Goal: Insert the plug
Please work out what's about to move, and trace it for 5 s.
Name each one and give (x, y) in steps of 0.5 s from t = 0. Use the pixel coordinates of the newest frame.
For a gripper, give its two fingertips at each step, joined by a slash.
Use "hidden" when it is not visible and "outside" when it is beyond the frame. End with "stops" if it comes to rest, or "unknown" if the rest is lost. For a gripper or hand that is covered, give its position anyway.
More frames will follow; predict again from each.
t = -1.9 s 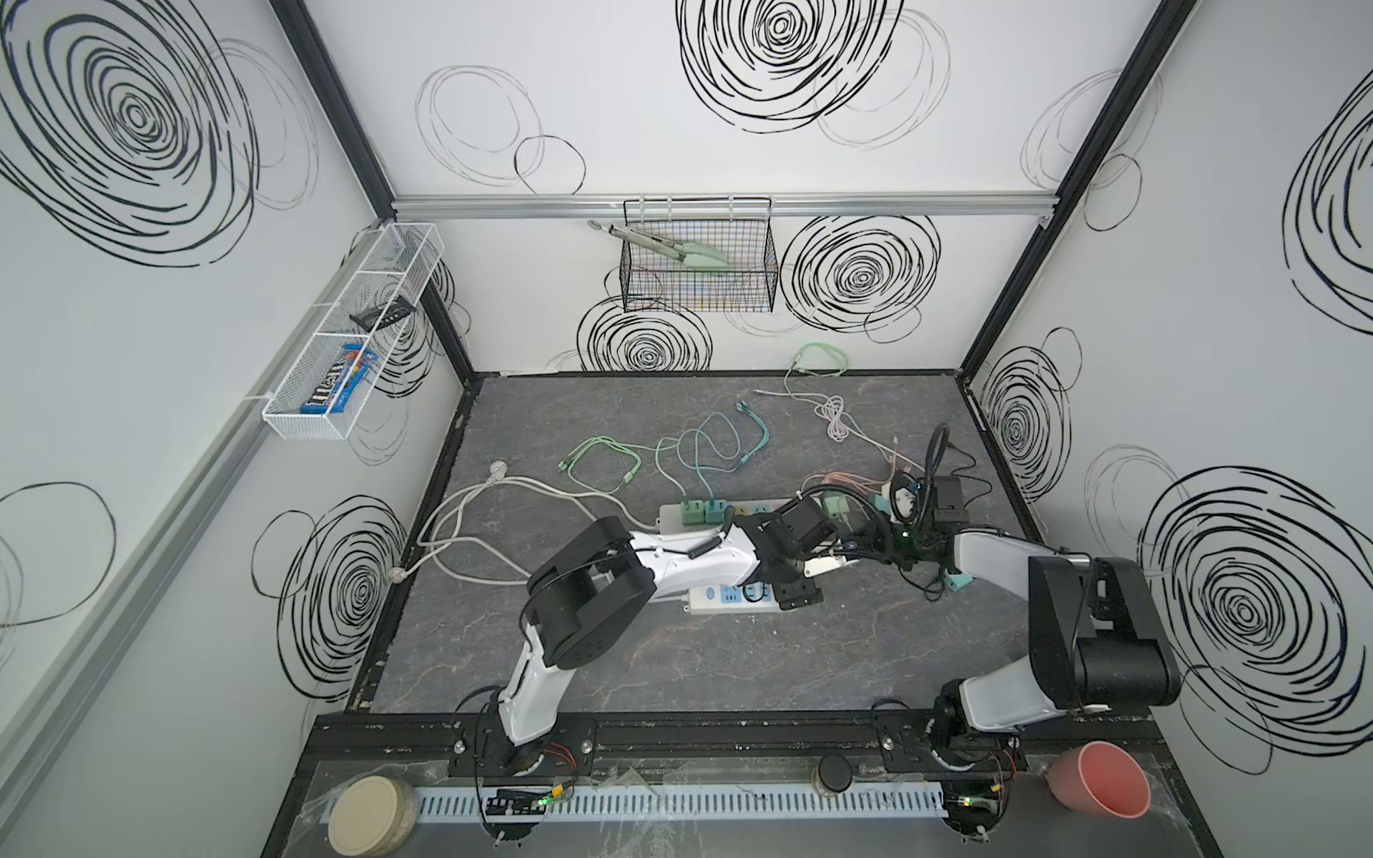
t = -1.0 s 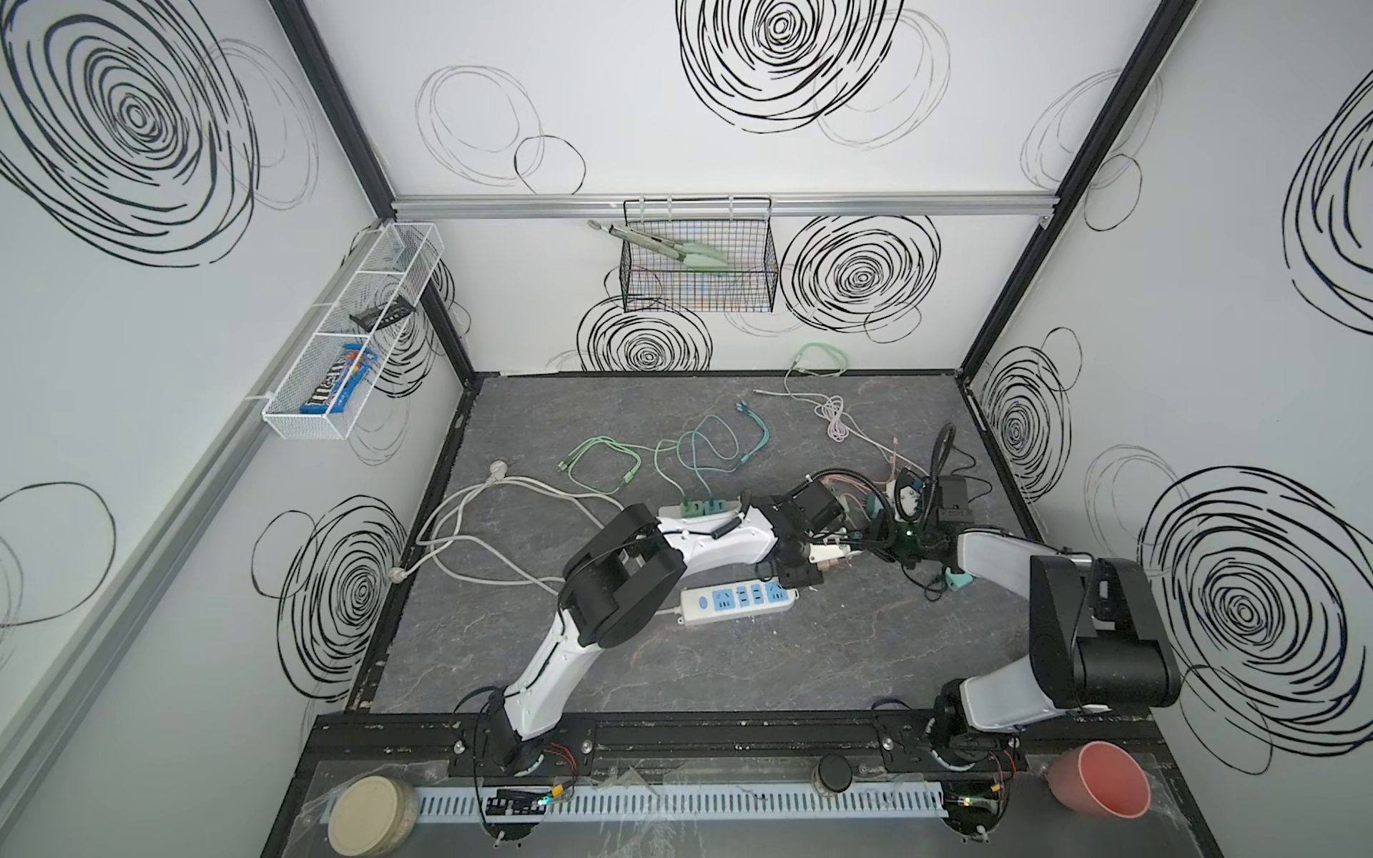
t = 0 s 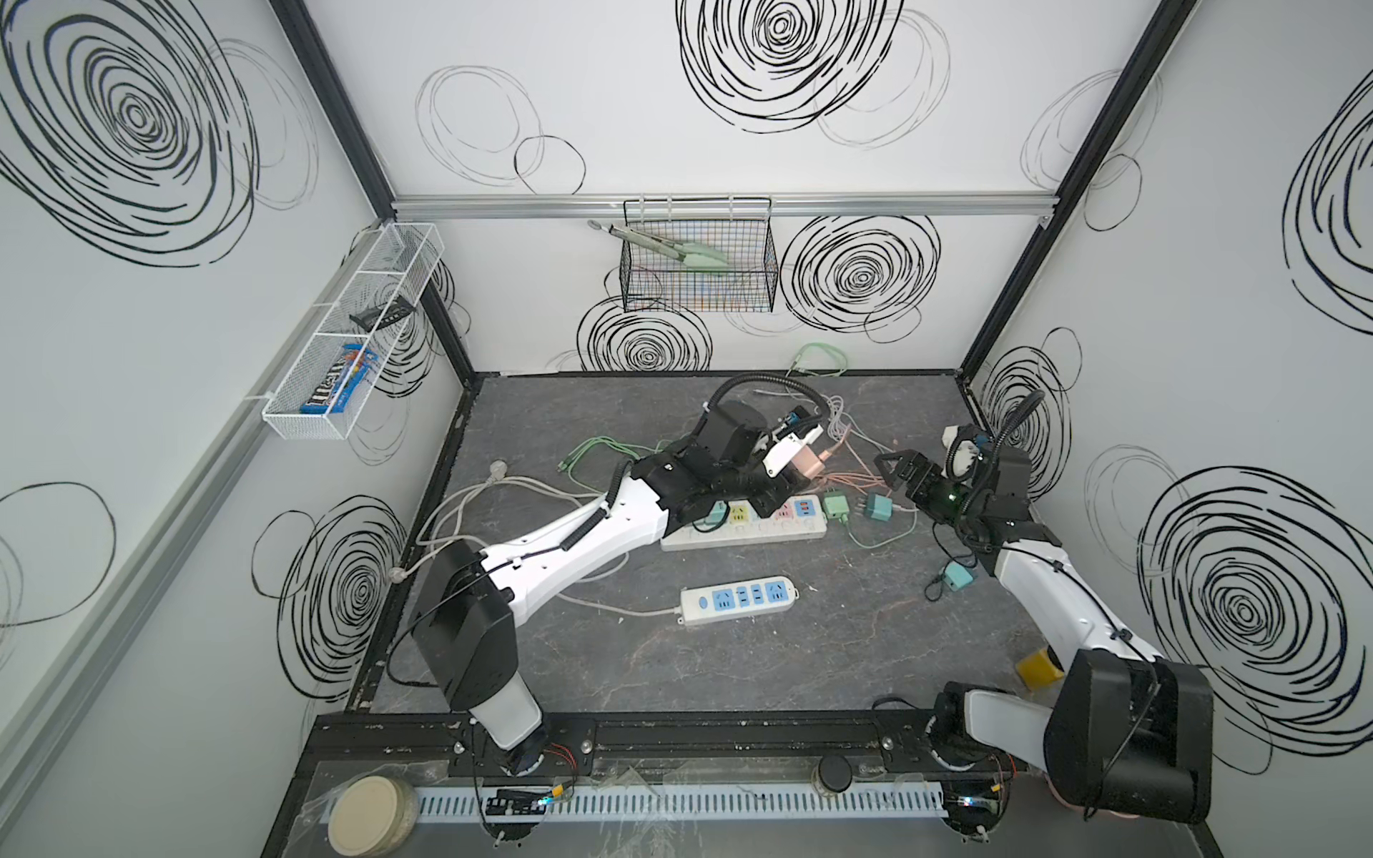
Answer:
pink plug: (807, 461) (791, 371) (806, 346) (796, 352) (767, 363) (748, 370) (708, 338) (698, 334) (696, 347) (715, 369) (739, 398)
robot's left gripper: (796, 459)/(811, 478) (784, 382)/(803, 394) (796, 352)/(816, 366) (787, 359)/(807, 373) (755, 374)/(776, 386) (738, 383)/(759, 395) (693, 346)/(717, 352) (681, 338)/(706, 343) (676, 355)/(698, 359) (698, 379)/(719, 384) (724, 395)/(743, 403)
robot's right gripper: (876, 459)/(906, 483) (862, 463)/(896, 484) (799, 467)/(832, 480) (796, 468)/(814, 475) (840, 428)/(841, 428) (859, 400)/(860, 400) (784, 344)/(786, 344) (728, 323)/(729, 323) (718, 355)/(729, 351) (777, 427)/(814, 418) (835, 410)/(879, 411)

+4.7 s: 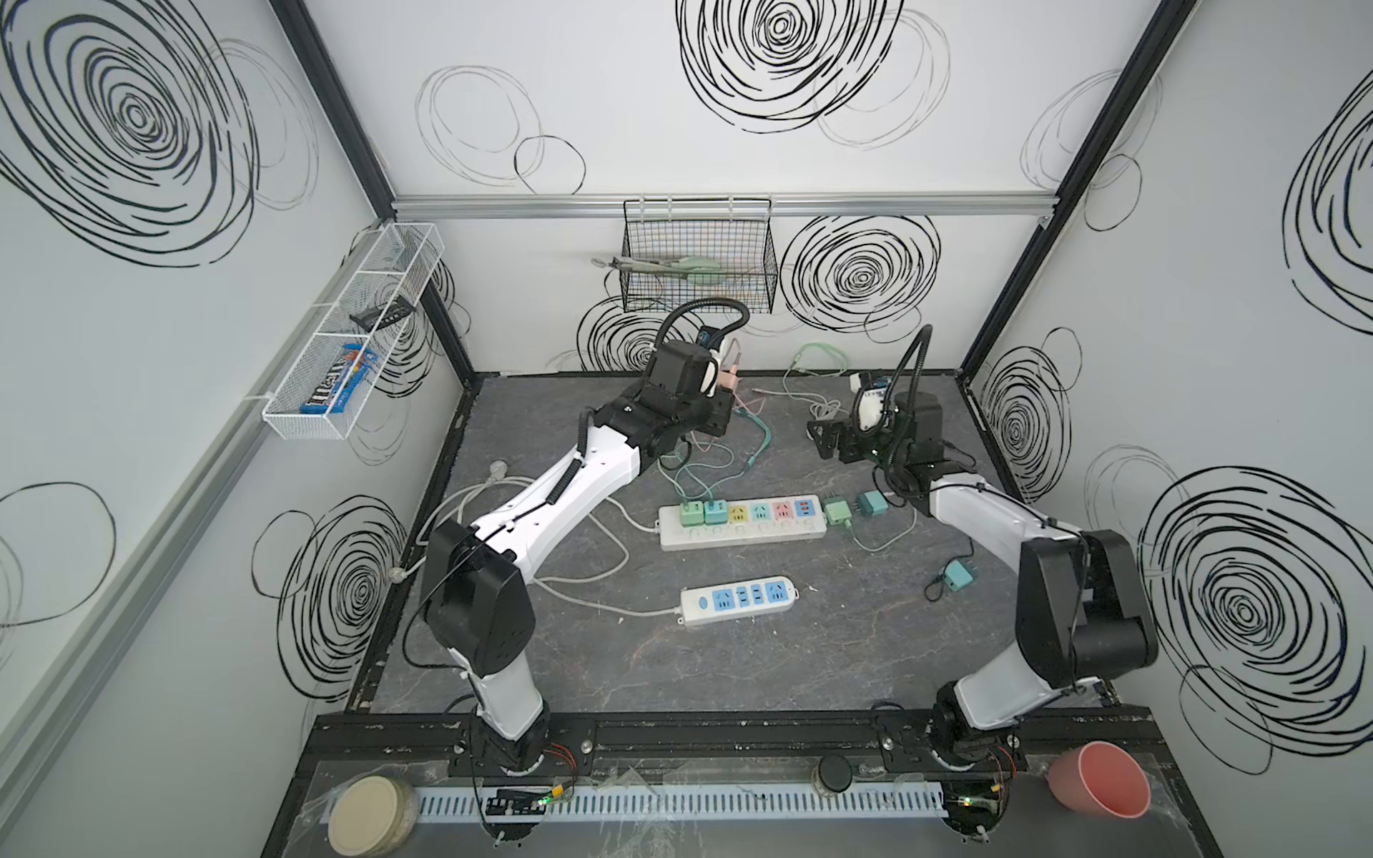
pink plug: (727, 380) (747, 410) (764, 446) (771, 455) (777, 459) (779, 461) (779, 461) (771, 455) (762, 452) (752, 451) (742, 451)
robot's left gripper: (711, 387)/(732, 393) (736, 412)/(753, 424) (752, 436)/(763, 456) (764, 443)/(771, 466) (769, 444)/(774, 467) (771, 448)/(776, 472) (771, 450)/(775, 473) (733, 456)/(764, 506) (632, 419)/(689, 442) (572, 423)/(634, 433) (556, 427)/(618, 436)
robot's right gripper: (808, 425)/(849, 417) (857, 402)/(897, 409) (832, 418)/(860, 421) (788, 460)/(812, 449) (781, 465)/(798, 457) (780, 462)/(788, 459) (778, 466)/(783, 464) (777, 463)/(783, 459) (761, 458)/(767, 450) (735, 363)/(739, 352) (744, 451)/(744, 440)

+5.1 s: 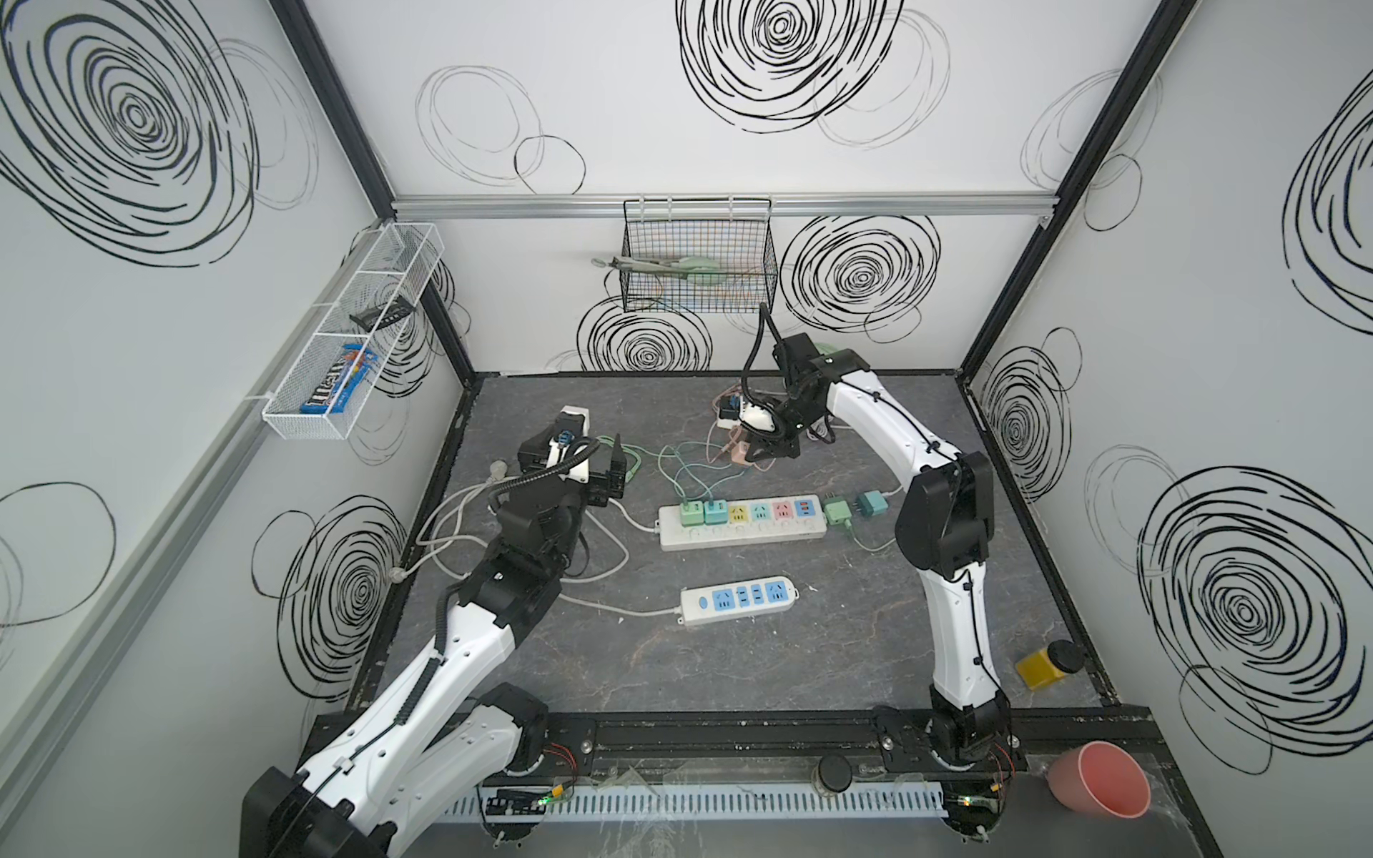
pink plug: (740, 450) (738, 493) (740, 502) stops
robot's left gripper: (555, 427)/(617, 436) (551, 428)/(612, 436) (548, 427)/(610, 435) (550, 429)/(611, 437) (551, 430)/(612, 439) (552, 431)/(613, 439) (554, 431)/(615, 440) (567, 433)/(625, 439) (604, 426)/(662, 434) (615, 420)/(673, 428) (615, 424)/(672, 432)
robot's right gripper: (748, 458)/(748, 447) (746, 497)/(745, 486) (749, 505)/(747, 494) (746, 512)/(744, 500) (744, 514)/(742, 502) (741, 517)/(740, 505) (738, 537)/(736, 494) (768, 511)/(783, 468) (823, 438)/(868, 435) (829, 504)/(859, 507) (821, 517)/(847, 515)

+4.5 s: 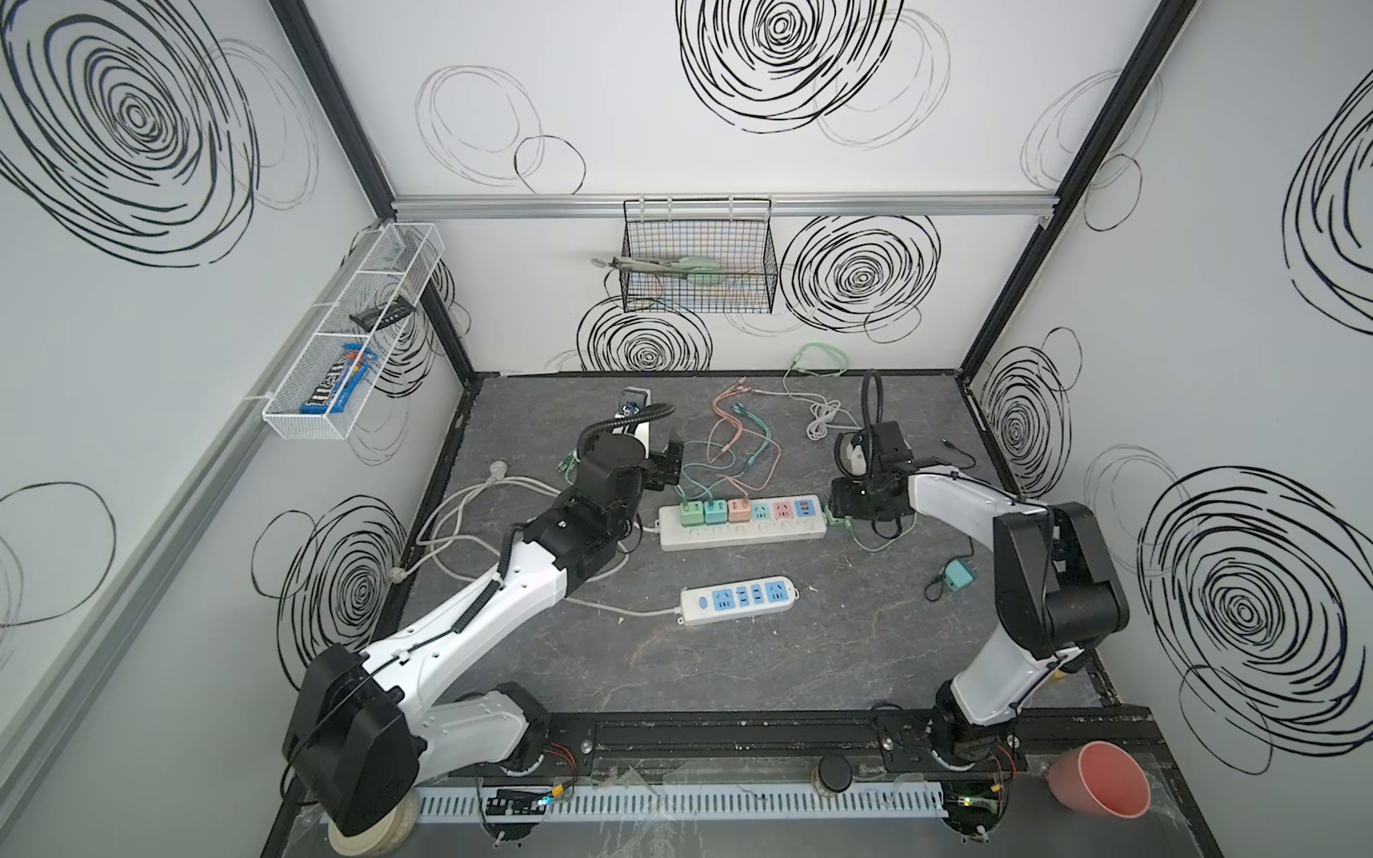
light green plug: (837, 513) hidden hidden hidden (789, 478) (774, 483) (769, 486) (768, 481) (772, 476) (778, 471) (790, 475)
robot's left gripper: (615, 420)/(673, 428) (615, 424)/(672, 433) (631, 426)/(685, 440) (688, 428)/(736, 453) (731, 443)/(771, 472) (751, 468)/(779, 484) (767, 476)/(774, 480) (763, 469)/(772, 474) (763, 464)/(773, 469) (770, 459)/(779, 464) (779, 467)/(786, 474)
robot's right gripper: (829, 505)/(858, 508) (821, 517)/(847, 515) (823, 517)/(844, 515) (812, 487)/(832, 481) (783, 490)/(800, 477) (764, 497)/(779, 478) (760, 500)/(774, 479) (767, 501)/(808, 465) (837, 437)/(865, 461) (828, 478)/(840, 524) (838, 484)/(841, 511)

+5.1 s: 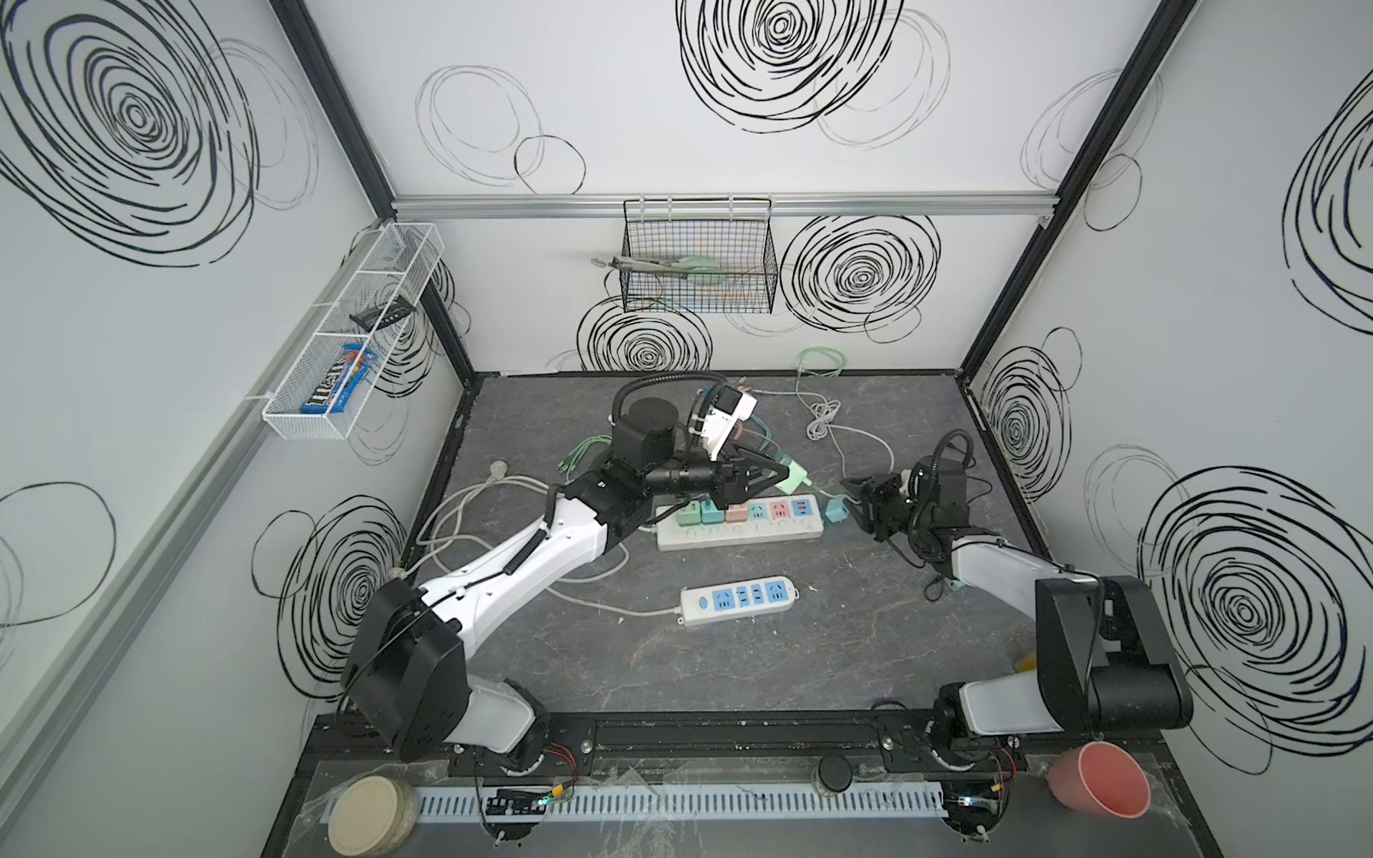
light green plug: (792, 476) (828, 457) (833, 436) (798, 397) (794, 381) (797, 382) stops
robot's left gripper: (781, 466)/(787, 474) (836, 445)/(844, 455) (835, 429)/(843, 439) (772, 370)/(786, 375) (789, 385)/(801, 387) (786, 363)/(797, 363) (792, 384)/(801, 383) (798, 387)/(805, 385) (800, 386)/(805, 383) (802, 383)/(806, 381) (772, 395)/(787, 389)
robot's right gripper: (844, 480)/(846, 500) (946, 401)/(946, 403) (955, 311)/(957, 312) (872, 261)/(873, 262) (853, 330)/(883, 340) (868, 388)/(892, 404) (836, 393)/(847, 402) (816, 399)/(818, 411) (813, 392)/(812, 401) stops

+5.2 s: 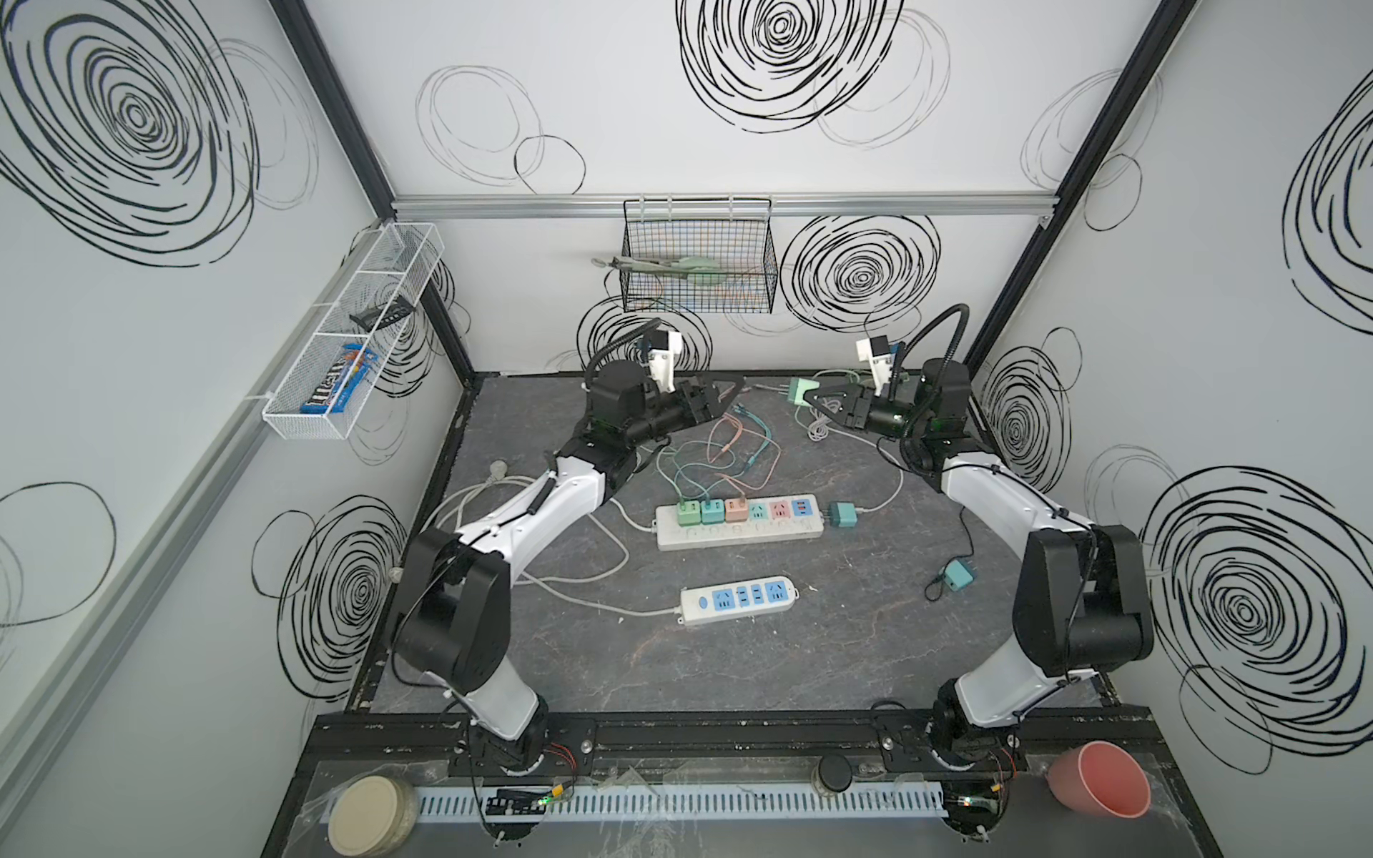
light green plug: (802, 393) (804, 401) (789, 433) (770, 482) (759, 505) (759, 506) hidden hidden hidden hidden hidden
robot's left gripper: (720, 389)/(744, 383) (617, 405)/(663, 402) (548, 434)/(600, 426) (529, 443)/(586, 442) (507, 446)/(565, 440) (501, 445)/(558, 435) (507, 446)/(563, 437) stops
robot's right gripper: (806, 395)/(808, 397) (804, 404)/(811, 404) (788, 440)/(794, 431) (775, 488)/(776, 477) (765, 510)/(765, 497) (767, 510)/(766, 497) (765, 511)/(764, 497) (765, 509)/(764, 496) (764, 511)/(763, 498) (765, 514)/(764, 501) (764, 526)/(764, 481)

